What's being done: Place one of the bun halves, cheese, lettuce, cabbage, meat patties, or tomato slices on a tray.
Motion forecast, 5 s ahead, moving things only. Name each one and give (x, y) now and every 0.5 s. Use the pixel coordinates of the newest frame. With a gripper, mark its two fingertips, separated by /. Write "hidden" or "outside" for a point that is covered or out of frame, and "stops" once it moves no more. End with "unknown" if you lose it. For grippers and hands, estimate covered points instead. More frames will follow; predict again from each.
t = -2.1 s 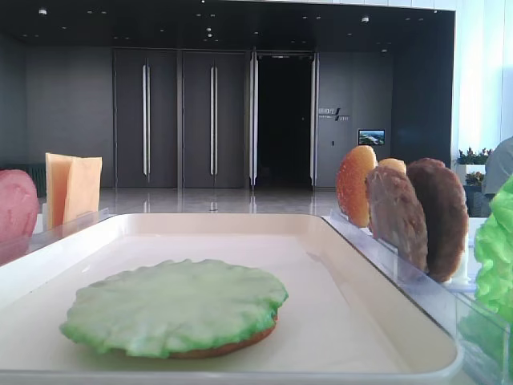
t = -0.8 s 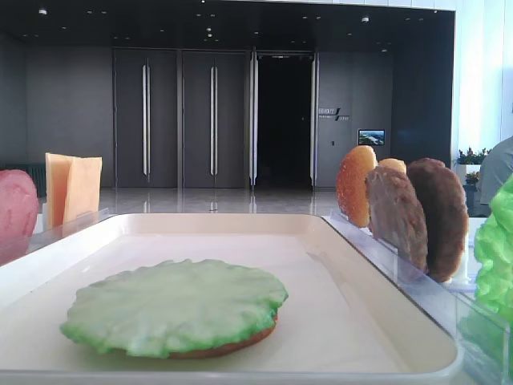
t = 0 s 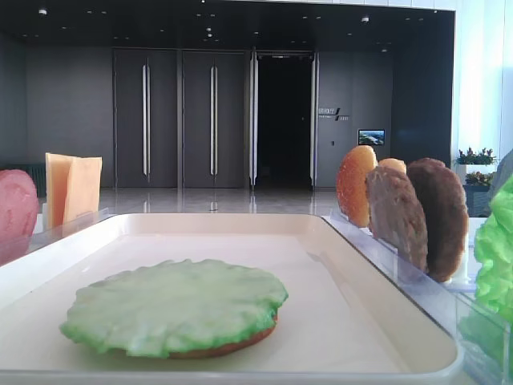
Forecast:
robot's left gripper: outside outside outside outside outside outside outside outside outside/(15, 129) outside/(27, 139) outside/(40, 165)

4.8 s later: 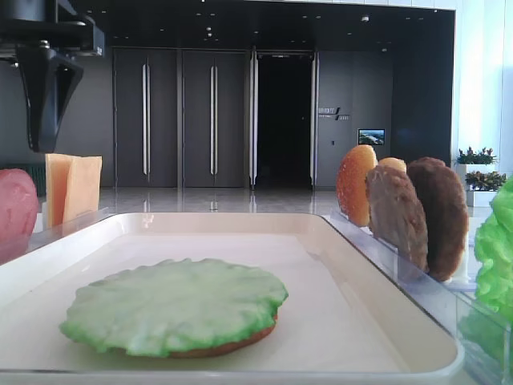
red tomato slice: (10, 216) (10, 216) (10, 216) (10, 216) (10, 216) (12, 223) (12, 224) (17, 216) (51, 171) (66, 148) (62, 115)
robot's left gripper: outside/(38, 156) outside/(46, 165) outside/(55, 164) outside/(57, 164) outside/(58, 198) (11, 207)/(53, 206) (15, 206)/(32, 206) (12, 199)/(21, 199) (49, 137)/(57, 136) (54, 126)/(62, 125) (73, 88)/(82, 86)

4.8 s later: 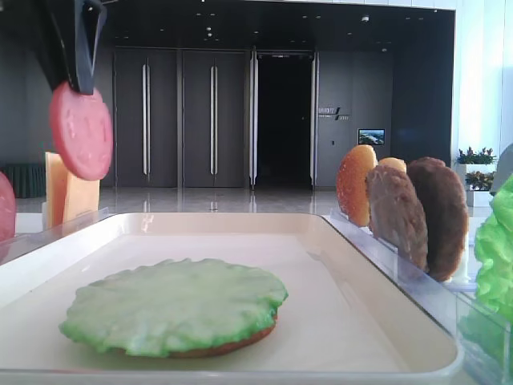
red tomato slice: (81, 130) (21, 85) hidden (91, 32) (127, 69) (182, 127) (233, 171) (237, 201) (194, 199) (190, 205) (196, 215)
robot's left gripper: (73, 100)/(81, 99) outside outside outside/(6, 1) outside (155, 62)/(164, 55) (205, 139)/(213, 132) (215, 168)/(223, 160) (166, 144)/(174, 136) (147, 172)/(155, 163) (164, 164)/(172, 157)

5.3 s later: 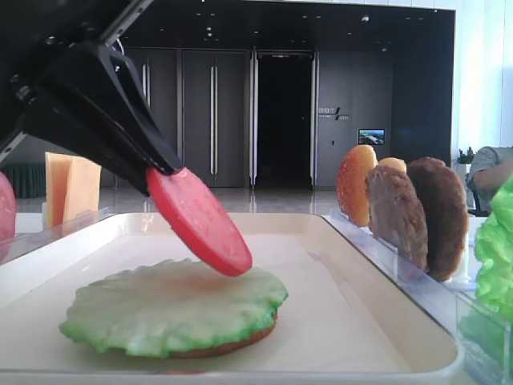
red tomato slice: (199, 221) (200, 221) (199, 221) (198, 221) (198, 221) (197, 227) (206, 237) (211, 251) (185, 269) (172, 281) (169, 285)
pale green lettuce leaf: (174, 307) (174, 307) (174, 307) (174, 307) (174, 307) (174, 307) (187, 309) (201, 315) (182, 322) (176, 324) (176, 324)
brown bun half: (178, 322) (178, 322) (178, 322) (178, 322) (178, 322) (178, 322) (191, 324) (206, 328) (191, 334) (186, 336) (186, 336)
robot's left gripper: (169, 186)/(177, 179) (170, 186)/(178, 179) (170, 187)/(178, 179) (169, 188)/(177, 181) (169, 188)/(177, 181) (169, 188)/(177, 181) (179, 215)/(187, 207) (180, 220)/(188, 213) (122, 263)/(132, 256) (106, 273)/(138, 252) (59, 297)/(141, 244)

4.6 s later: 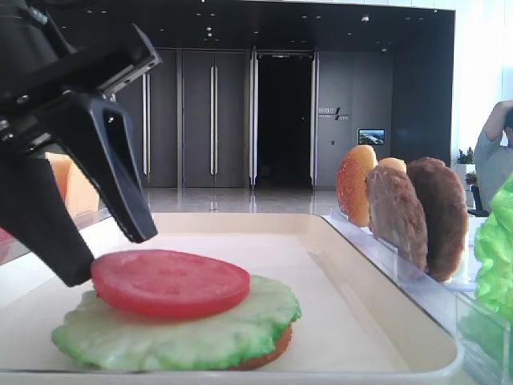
robot's left gripper: (94, 280)/(149, 245) (35, 294)/(121, 244) (29, 133)/(93, 108) outside outside outside stops

